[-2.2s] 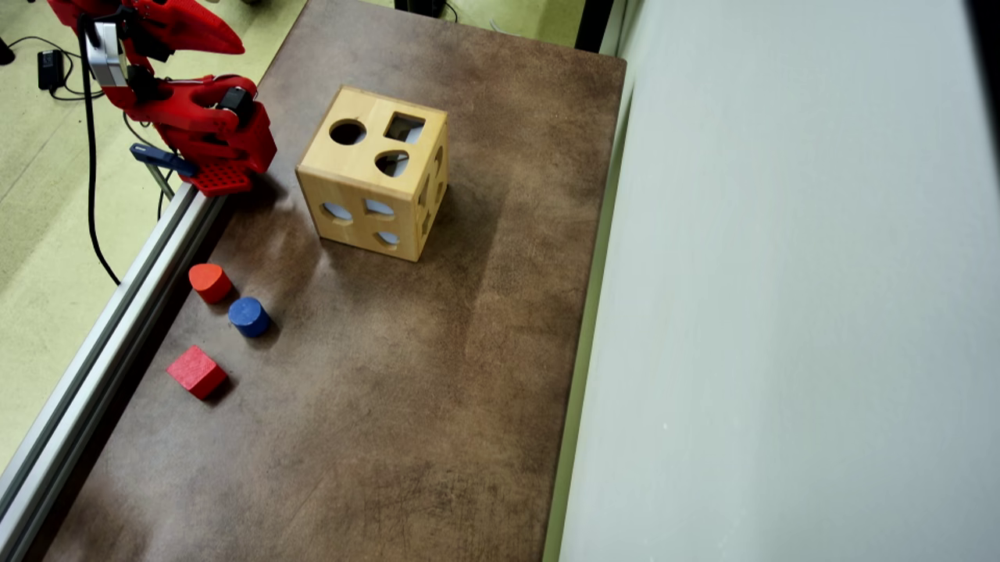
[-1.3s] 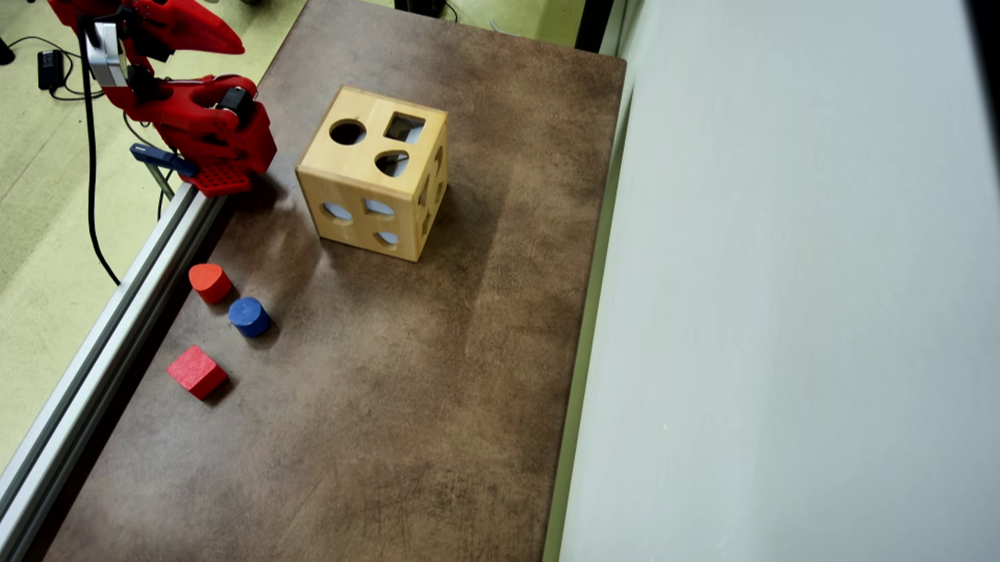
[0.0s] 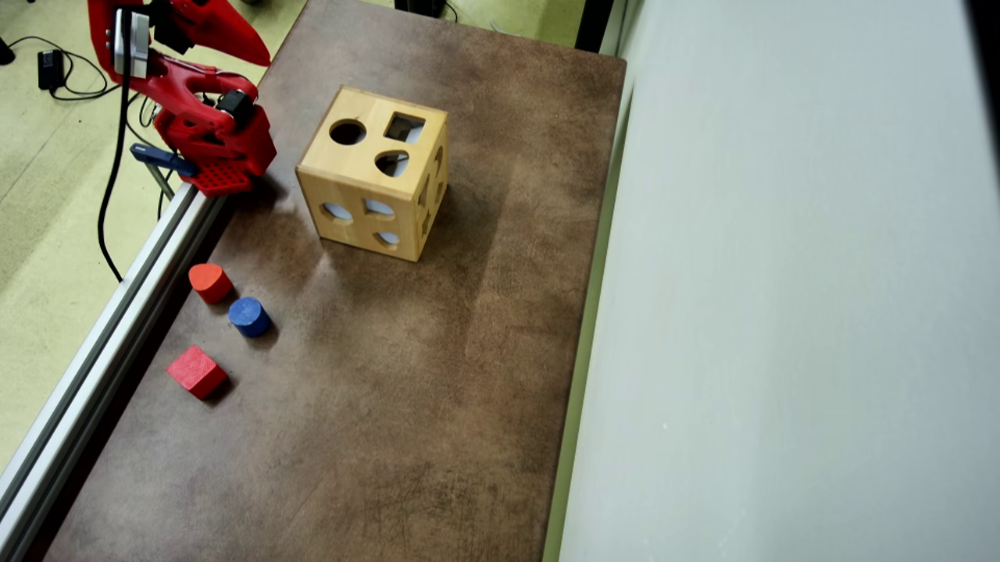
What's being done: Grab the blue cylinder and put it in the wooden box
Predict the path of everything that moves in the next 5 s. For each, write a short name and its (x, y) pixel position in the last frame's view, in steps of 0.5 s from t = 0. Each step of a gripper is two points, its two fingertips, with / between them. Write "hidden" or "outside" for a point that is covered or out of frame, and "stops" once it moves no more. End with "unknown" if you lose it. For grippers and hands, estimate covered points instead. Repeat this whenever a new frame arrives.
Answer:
gripper: (279, 70)/(280, 69) (263, 142)/(264, 142) (225, 197)/(245, 209) (228, 230)/(250, 250) (221, 269)/(247, 296) (229, 277)/(256, 307) (235, 285)/(261, 315) (212, 283)/(234, 316) (218, 283)/(243, 314) (227, 297)/(254, 327) (240, 297)/(267, 325)

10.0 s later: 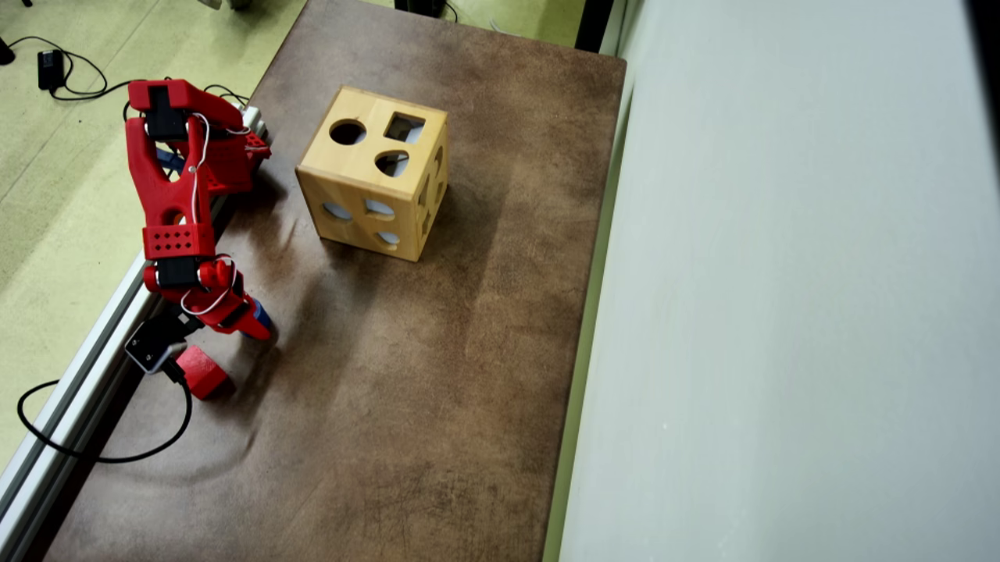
blue cylinder: (253, 317) (253, 317) (253, 319) (253, 320) (253, 320) (254, 320) (257, 321) (258, 322) (261, 317) (289, 283) (341, 184)
gripper: (237, 303)/(257, 327) (237, 303)/(257, 327) (236, 312)/(256, 337) (238, 312)/(258, 336) (238, 312)/(254, 331) (240, 312)/(256, 330) (245, 311)/(261, 328) (245, 311)/(259, 327) (239, 313)/(253, 328) (280, 283)/(293, 295) (327, 188)/(345, 189)

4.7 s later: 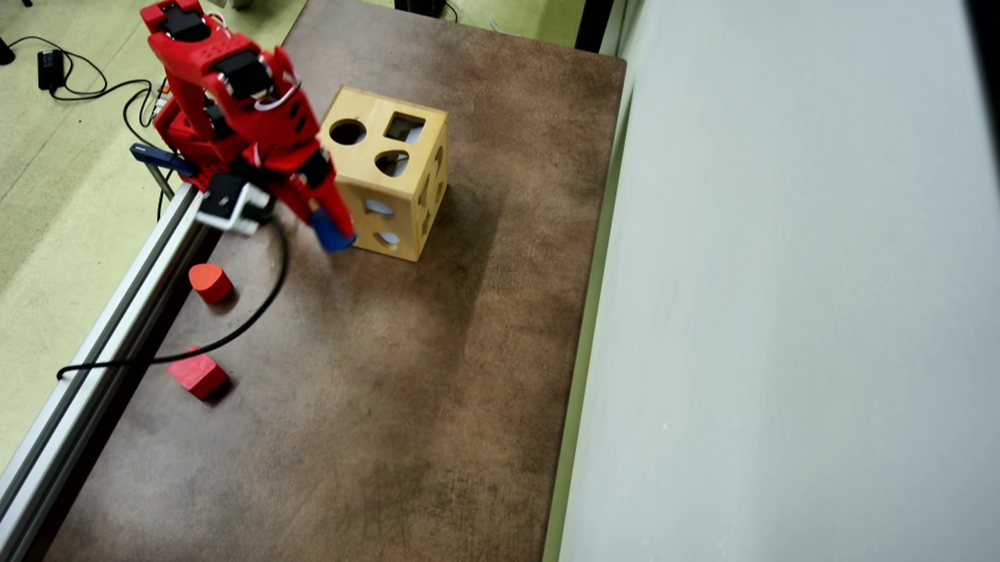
blue cylinder: (333, 229) (347, 153) (358, 120) (360, 105) (356, 103) (351, 110) (347, 116) (344, 122) (344, 122) (345, 122) hidden
gripper: (320, 227)/(338, 234) (334, 160)/(355, 161) (344, 129)/(365, 126) (345, 124)/(367, 120) (339, 116)/(361, 112) (331, 114)/(353, 111) (324, 122)/(346, 120) (323, 124)/(345, 122) (324, 121)/(346, 119) stops

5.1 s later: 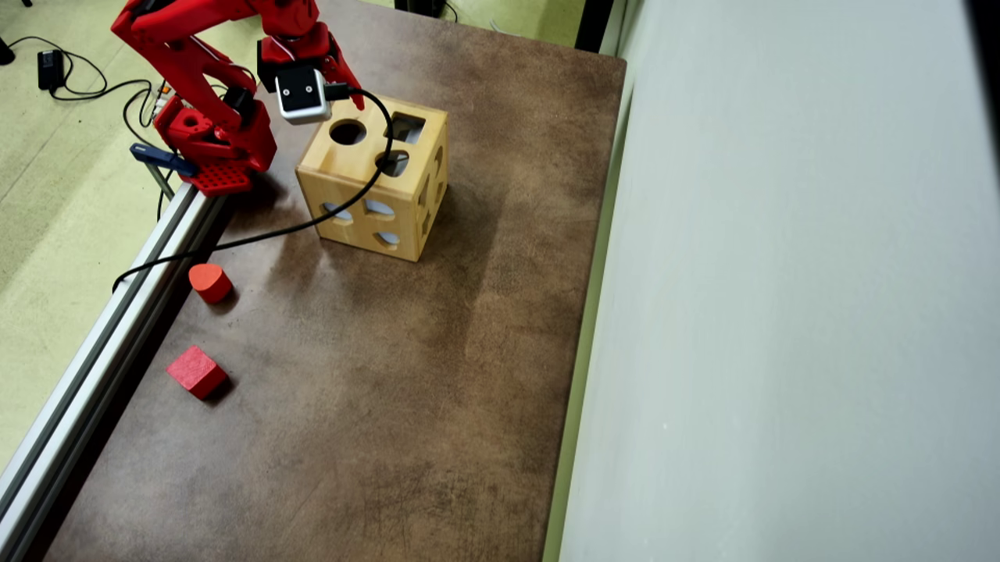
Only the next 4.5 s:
gripper: (325, 118)/(351, 115) (275, 82)/(276, 81) (257, 55)/(257, 54) stops

